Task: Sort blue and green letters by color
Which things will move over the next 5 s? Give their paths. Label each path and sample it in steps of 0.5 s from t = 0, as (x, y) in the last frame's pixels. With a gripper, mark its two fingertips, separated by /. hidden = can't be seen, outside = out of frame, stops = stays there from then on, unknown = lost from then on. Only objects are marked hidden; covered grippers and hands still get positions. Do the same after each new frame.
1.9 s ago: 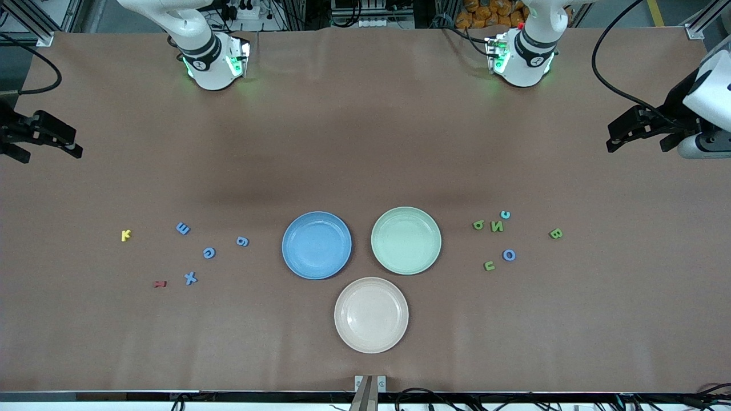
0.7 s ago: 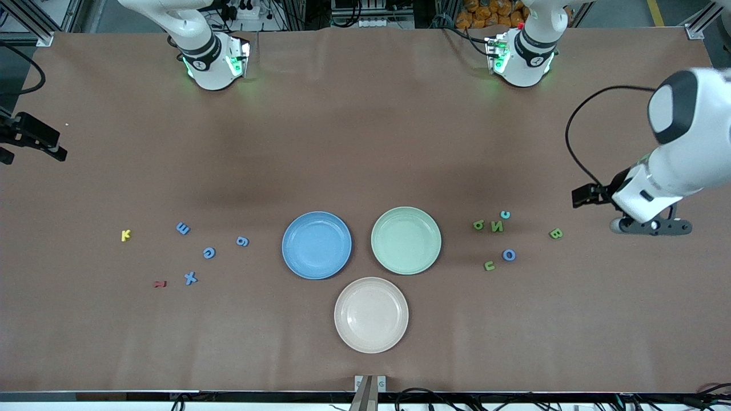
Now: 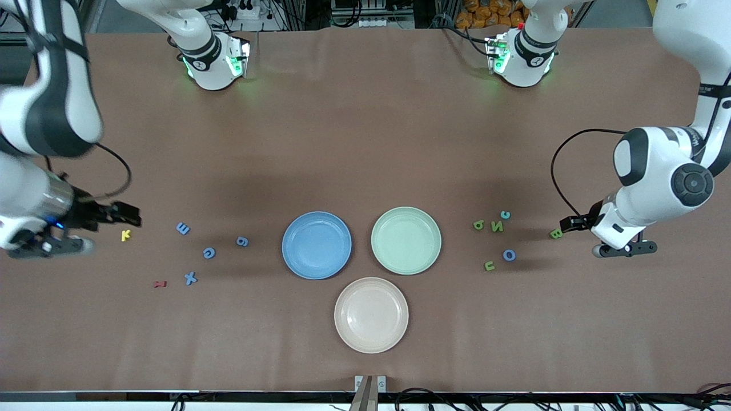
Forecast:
blue letter X: (191, 277) (191, 277) (191, 277) (191, 277) (191, 277) (191, 277) (191, 277) (200, 276) (210, 275) (240, 269) (295, 258)
robot's left gripper: (564, 231)/(589, 228) (554, 236)/(574, 230) (550, 237)/(568, 232) (549, 237)/(568, 232) (548, 236)/(567, 232) (548, 236)/(566, 232) (550, 237)/(562, 235) (549, 242)/(560, 239) (515, 244)/(527, 243) (442, 236)/(454, 235) (386, 225)/(398, 223)
robot's right gripper: (99, 227)/(138, 222) (136, 258)/(171, 253) (174, 277)/(206, 269) (172, 280)/(202, 270) (174, 281)/(203, 271) (175, 283)/(203, 272) (173, 283)/(202, 273) (181, 284)/(198, 278) (193, 283)/(203, 280) (232, 275)/(242, 274) (293, 250)/(305, 253)

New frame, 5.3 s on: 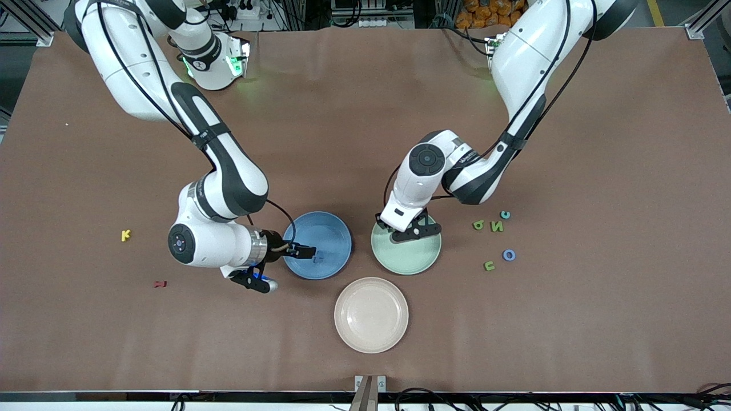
small blue letter g: hidden hidden (242, 241) (242, 241) (242, 241) (242, 241) (242, 241) (242, 241) (242, 241) (247, 241) (263, 238)
robot's left gripper: (388, 229)/(400, 227) (388, 244)/(415, 238) (442, 263)/(478, 255) (519, 233)/(560, 227) (546, 199)/(590, 192) (541, 212)/(580, 207) (493, 244)/(524, 241) (481, 239)/(510, 238) (482, 233)/(507, 233) (488, 231)/(512, 232) (489, 231)/(510, 231)
robot's right gripper: (293, 244)/(315, 250) (247, 249)/(276, 252) (223, 225)/(253, 229) (216, 216)/(243, 230) (227, 228)/(251, 242) (231, 230)/(255, 243) (229, 234)/(253, 245) (228, 235)/(252, 247) (234, 241)/(243, 246) (238, 239)/(247, 244) (255, 229)/(265, 236)

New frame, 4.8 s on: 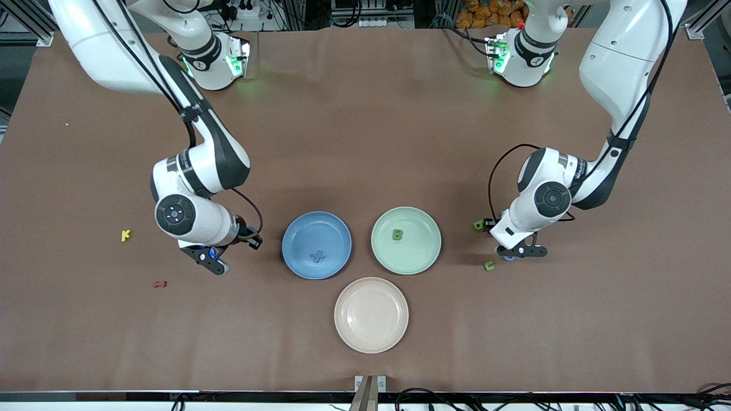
small blue letter g: (256, 241) (273, 235) (298, 244) (314, 250) stops
robot's left gripper: (489, 231)/(510, 232) (489, 230)/(509, 231) (492, 231)/(503, 231) (485, 241)/(496, 241) (431, 234)/(442, 233) (409, 240)/(433, 240) (448, 248)/(480, 246) (468, 236)/(494, 233) (469, 228)/(490, 226) (463, 225)/(483, 224) (465, 226)/(484, 225)
robot's right gripper: (246, 231)/(255, 238) (267, 227)/(276, 235) (280, 218)/(295, 234) (263, 219)/(285, 243) (203, 238)/(229, 255) (175, 254)/(205, 262) (183, 255)/(213, 259) (194, 253)/(222, 256) (195, 249)/(223, 252) (203, 251)/(214, 252) (201, 248)/(212, 250)

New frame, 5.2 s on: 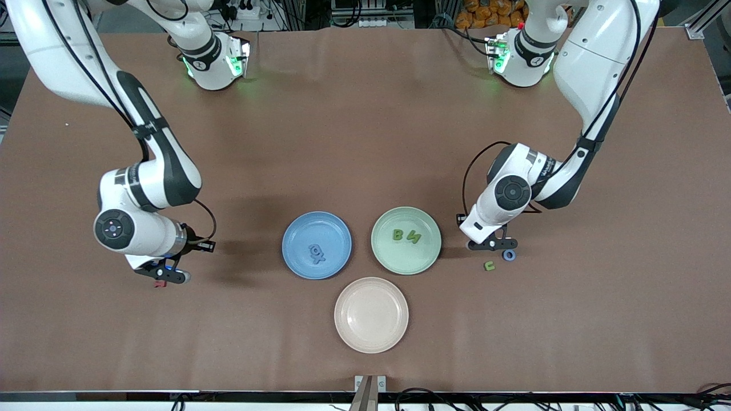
blue letter D: (209, 247) (233, 239) (272, 239) (296, 256) (303, 264) stops
robot's left gripper: (465, 226)/(484, 225) (475, 227)/(482, 227) (479, 228)/(483, 228) (476, 231)/(479, 230) (454, 237)/(457, 237) (417, 236)/(421, 236) (418, 244)/(441, 241) (466, 259)/(498, 253) (482, 267)/(510, 257) (475, 271)/(499, 260) (478, 273)/(499, 264)
robot's right gripper: (199, 242)/(210, 245) (226, 232)/(237, 238) (264, 217)/(276, 225) (232, 217)/(261, 235) (180, 228)/(212, 238) (166, 234)/(196, 238) (171, 227)/(198, 234) (159, 218)/(182, 232) (170, 218)/(191, 233) (174, 219)/(195, 234) (179, 224)/(191, 233)

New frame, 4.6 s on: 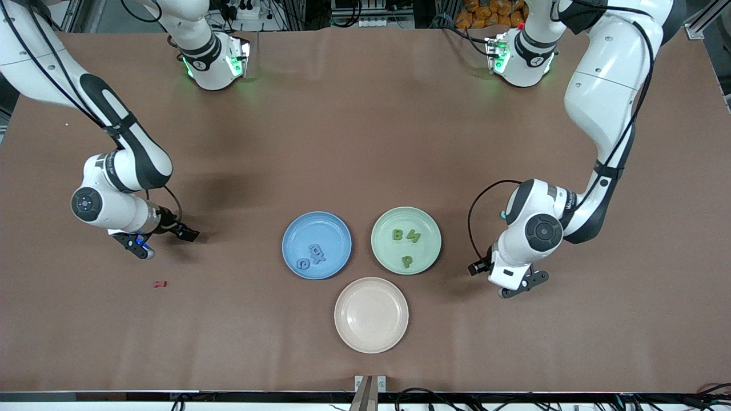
blue letter E: hidden hidden (190, 232) (231, 237) (273, 241) (294, 243) stops
robot's left gripper: (475, 271)/(497, 261) (479, 273)/(501, 265) (480, 271)/(500, 266) (480, 270)/(498, 266) (482, 271)/(497, 267) (483, 270)/(496, 267) (483, 270)/(491, 268) (440, 260)/(449, 258) (395, 241)/(414, 241) (422, 252)/(459, 248) (512, 221)/(556, 212)
robot's right gripper: (175, 219)/(196, 234) (179, 225)/(189, 232) (186, 227)/(195, 234) (220, 240)/(230, 249) (271, 236)/(281, 247) (258, 235)/(279, 259) (226, 247)/(250, 266) (200, 240)/(230, 253) (152, 231)/(188, 236) (135, 195)/(173, 196) (118, 173)/(158, 170)

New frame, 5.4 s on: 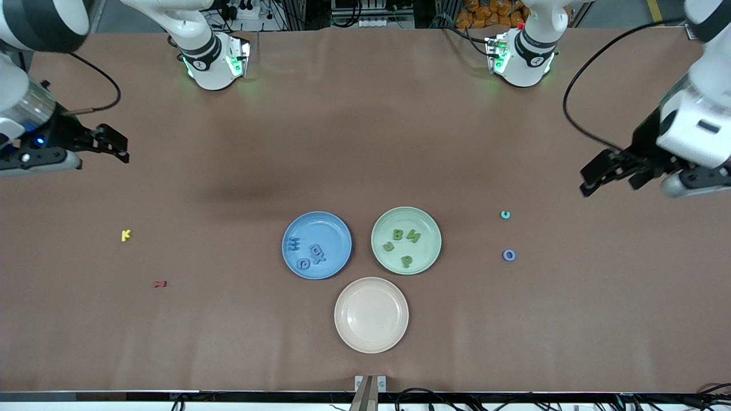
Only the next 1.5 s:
robot's left gripper: (585, 192)/(629, 185) (600, 157)/(647, 150) (625, 140)/(675, 137) (624, 139)/(674, 139)
robot's right gripper: (83, 165)/(126, 159) (53, 160)/(97, 148) (56, 154)/(96, 150) (33, 150)/(78, 150)

